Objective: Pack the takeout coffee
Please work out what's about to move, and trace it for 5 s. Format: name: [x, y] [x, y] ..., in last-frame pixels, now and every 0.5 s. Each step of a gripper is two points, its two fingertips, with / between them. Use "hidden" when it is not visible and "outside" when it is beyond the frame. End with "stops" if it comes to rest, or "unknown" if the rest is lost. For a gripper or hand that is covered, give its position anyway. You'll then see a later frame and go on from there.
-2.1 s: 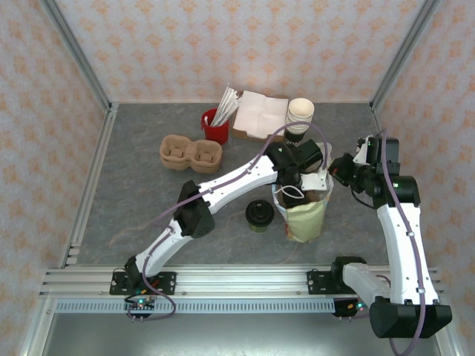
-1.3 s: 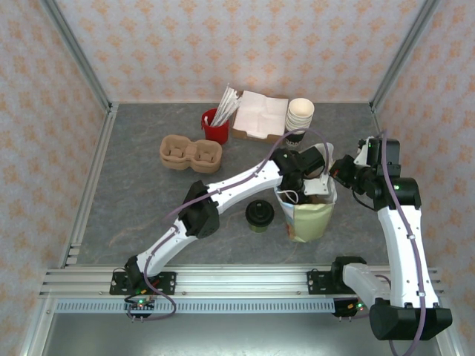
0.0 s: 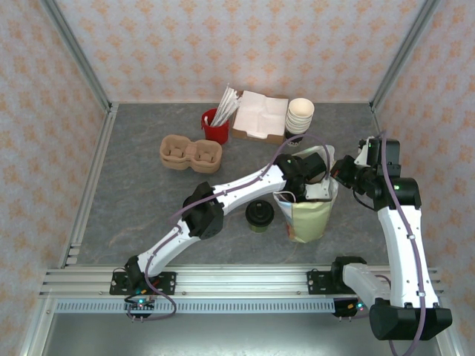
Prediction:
green and white paper bag: [306, 194] [306, 194] [307, 193] [307, 192] [306, 192] [304, 192] [306, 187] [307, 181] [307, 182] [305, 185] [303, 193]
brown pulp cup carrier: [305, 200] [303, 198] [300, 197] [298, 195] [298, 195] [297, 196] [299, 188] [301, 180] [300, 184] [300, 189] [301, 193]
robot's left gripper: [302, 202]/[304, 214] [301, 199]/[305, 217] [303, 181]/[310, 204] [299, 151]/[314, 174] [280, 135]/[300, 156] [235, 137]/[259, 157] [227, 143]/[252, 164] [229, 144]/[253, 164] [275, 163]/[293, 180] [313, 191]/[326, 198] [302, 183]/[313, 187]
robot's right gripper: [335, 169]/[335, 169] [335, 169]/[335, 169] [338, 169]/[338, 169] [332, 165]/[342, 173] [324, 154]/[342, 163] [316, 161]/[322, 163] [334, 156]/[334, 156] [334, 156]/[334, 156] [335, 163]/[335, 163] [336, 168]/[336, 168] [335, 177]/[335, 177]

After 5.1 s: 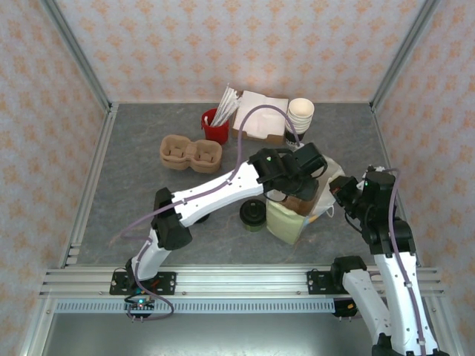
brown pulp cup carrier: [301, 194] [301, 198] [299, 199] [298, 197] [291, 195] [292, 193] hidden hidden hidden hidden hidden
robot's left gripper: [299, 185]/[310, 189] [291, 181]/[305, 188] [291, 183]/[303, 191] [290, 191]/[302, 200] [292, 182]/[304, 191] [292, 187]/[300, 192] [290, 193]/[299, 199] [291, 198]/[300, 203] stops
robot's right gripper: [333, 181]/[333, 181] [328, 183]/[333, 192] [322, 164]/[335, 178] [323, 177]/[329, 182] [326, 174]/[326, 174] [324, 172]/[325, 173] [325, 172]/[325, 172] [325, 177]/[325, 177] stops

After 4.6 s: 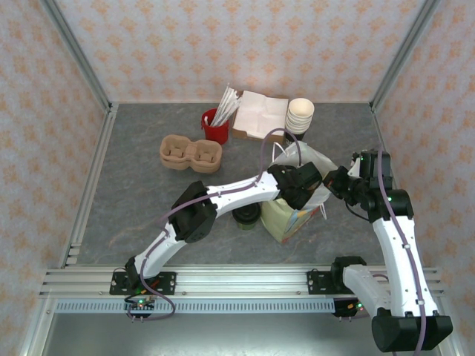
robot's left gripper: [290, 199]/[297, 204] [289, 199]/[296, 204] [288, 199]/[296, 203] [291, 197]/[300, 203] [302, 170]/[317, 177] [291, 138]/[307, 144] [293, 140]/[305, 145] [303, 184]/[309, 188] [288, 189]/[294, 192] [287, 198]/[292, 201] [286, 201]/[291, 203]
robot's right gripper: [325, 180]/[326, 180] [325, 180]/[326, 180] [325, 179]/[326, 180] [326, 179]/[326, 180] [327, 177]/[327, 177] [325, 168]/[325, 169] [325, 167]/[325, 168] [326, 167]/[326, 167] [326, 172]/[326, 172] [324, 177]/[324, 178] [324, 178]/[324, 179]

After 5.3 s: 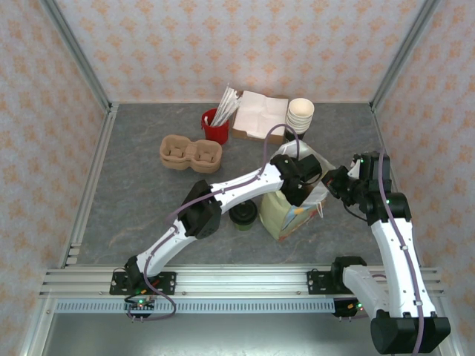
brown pulp cup carrier: hidden hidden hidden [296, 199] [296, 190] [297, 182] [294, 188] [294, 194] stops
robot's left gripper: [287, 201]/[291, 203] [290, 200]/[294, 203] [296, 201]/[300, 203] [297, 188]/[306, 192] [279, 129]/[291, 130] [246, 125]/[259, 125] [223, 177]/[248, 181] [223, 202]/[251, 212] [233, 204]/[254, 212] [233, 206]/[255, 215] [232, 208]/[254, 217]
robot's right gripper: [324, 179]/[324, 179] [325, 179]/[325, 179] [326, 178]/[326, 179] [327, 178]/[327, 178] [327, 168]/[327, 169] [325, 159]/[326, 160] [324, 164]/[324, 164] [324, 170]/[324, 170] [326, 172]/[327, 173] stops

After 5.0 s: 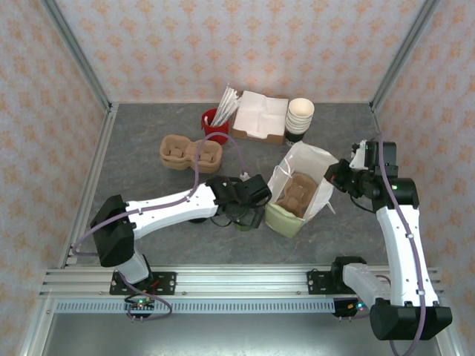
green and white paper bag: [300, 189] [299, 190] [295, 186] [290, 179] [283, 182] [278, 189] [277, 194] [278, 191] [281, 183] stops
brown pulp cup carrier: [296, 197] [296, 197] [292, 193] [287, 185] [281, 187] [277, 194] [276, 197] [276, 195] [277, 191] stops
green cup with black lid: [245, 215] [244, 207] [247, 182] [253, 145] [284, 157] [285, 176] [284, 181] [284, 180] stops
robot's left gripper: [232, 208]/[254, 217] [234, 207]/[252, 215] [228, 166]/[250, 172] [224, 134]/[248, 140] [271, 152]/[293, 162] [266, 174]/[286, 184] [272, 175]/[291, 186] [272, 178]/[289, 188] [270, 169]/[288, 180] [266, 166]/[284, 177] [271, 166]/[289, 175]
robot's right gripper: [327, 174]/[327, 174] [327, 174]/[327, 174] [326, 169]/[326, 169] [321, 162]/[321, 163] [313, 163]/[314, 163] [307, 173]/[308, 173] [304, 180]/[304, 180] [304, 177]/[304, 178] [303, 165]/[303, 165] stops

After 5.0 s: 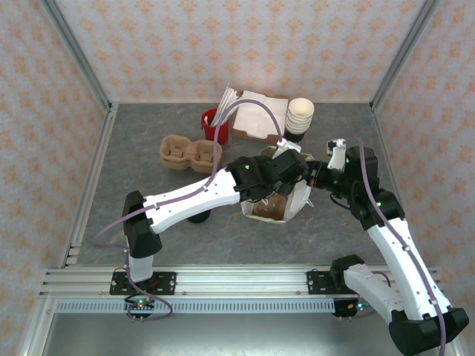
green and white paper bag: [278, 184] [278, 181] [278, 182] [276, 183] [274, 185] [272, 186] [271, 186] [272, 185] [271, 185] [268, 186] [264, 187]
brown pulp cup carrier: [275, 191] [278, 188] [279, 188] [275, 190] [271, 192] [268, 194] [267, 194] [268, 194] [267, 194] [265, 196] [264, 197]
green cup with black lid: [285, 177] [283, 178] [283, 178] [279, 177] [276, 175] [275, 175] [275, 175] [276, 176] [276, 178] [276, 179] hidden
robot's left gripper: [271, 166]/[289, 175] [268, 168]/[285, 177] [268, 170]/[285, 178] [265, 173]/[282, 181] [266, 170]/[283, 177] [264, 169]/[282, 176] [262, 168]/[279, 175] [260, 168]/[277, 175] [261, 169]/[278, 177] [259, 172]/[275, 180] [254, 176]/[270, 183]
robot's right gripper: [302, 166]/[302, 166] [301, 166]/[301, 166] [304, 166]/[304, 166] [303, 167]/[303, 167] [298, 166]/[298, 166] [294, 172]/[295, 172] [292, 172]/[293, 172] [294, 171]/[294, 171] [294, 171]/[295, 171] [294, 172]/[294, 172] [289, 165]/[294, 168]

